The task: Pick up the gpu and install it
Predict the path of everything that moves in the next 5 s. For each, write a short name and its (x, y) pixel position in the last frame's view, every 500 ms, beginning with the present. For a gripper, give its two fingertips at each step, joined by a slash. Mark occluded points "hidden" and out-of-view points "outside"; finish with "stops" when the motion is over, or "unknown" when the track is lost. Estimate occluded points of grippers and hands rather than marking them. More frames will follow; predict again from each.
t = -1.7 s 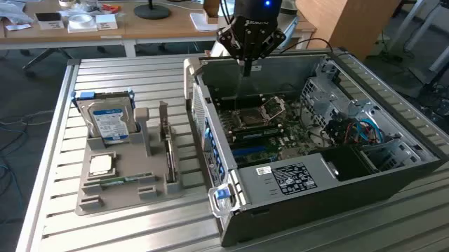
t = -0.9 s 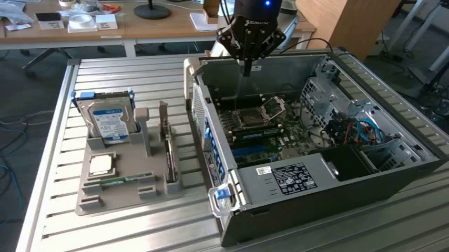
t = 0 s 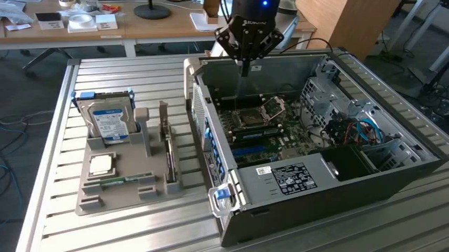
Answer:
gripper: (242, 73)/(241, 73) (237, 74)/(236, 74) (230, 75)/(229, 75) (223, 76)/(223, 76) (217, 77)/(217, 77) (211, 78)/(211, 78) (205, 79)/(204, 79) (200, 79)/(200, 79) (196, 80)/(195, 80) (188, 81)/(188, 81) (180, 82)/(180, 82)

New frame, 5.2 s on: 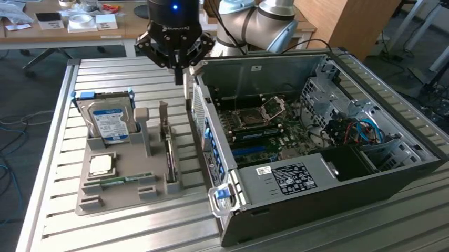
gripper: (178, 82)/(178, 82) (176, 83)/(175, 83) (176, 84)/(175, 84) (176, 87)/(176, 87) (176, 90)/(176, 90) (175, 92)/(175, 92) (175, 96)/(175, 96) (174, 99)/(173, 99) (172, 101)/(172, 101) (172, 103)/(171, 103) (170, 106)/(170, 106)

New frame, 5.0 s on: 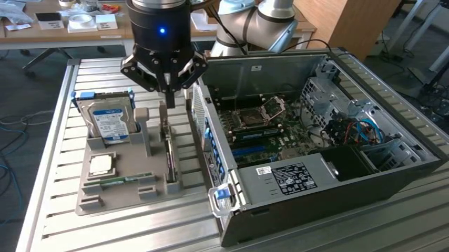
gripper: (170, 106)/(170, 106) (170, 106)/(170, 106) (170, 107)/(169, 107) (170, 108)/(169, 108) (170, 108)/(169, 108) (169, 109)/(169, 109) (169, 109)/(169, 109) (169, 109)/(169, 109) (171, 109)/(167, 109) (176, 108)/(162, 110) (177, 109)/(162, 110)

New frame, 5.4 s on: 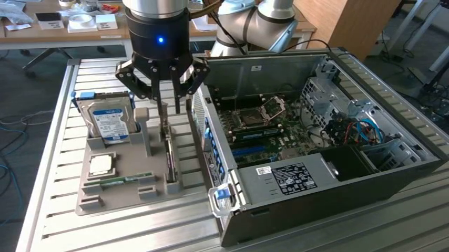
gripper: (177, 111)/(162, 113) (177, 113)/(162, 114) (177, 113)/(162, 114) (179, 113)/(160, 114) (179, 114)/(160, 116) (179, 117)/(161, 119) (179, 121)/(161, 123) (180, 124)/(162, 126) (180, 127)/(162, 129) stops

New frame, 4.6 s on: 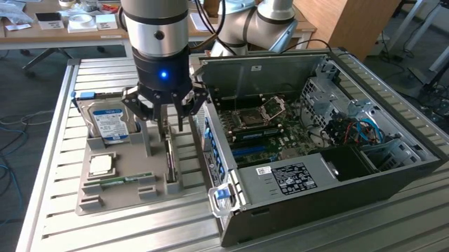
gripper: (180, 129)/(162, 131) (180, 130)/(162, 132) (180, 131)/(163, 134) (180, 134)/(163, 136) (180, 135)/(163, 137) (180, 135)/(163, 137) (180, 135)/(162, 137) (182, 134)/(161, 137) (182, 137)/(161, 139) stops

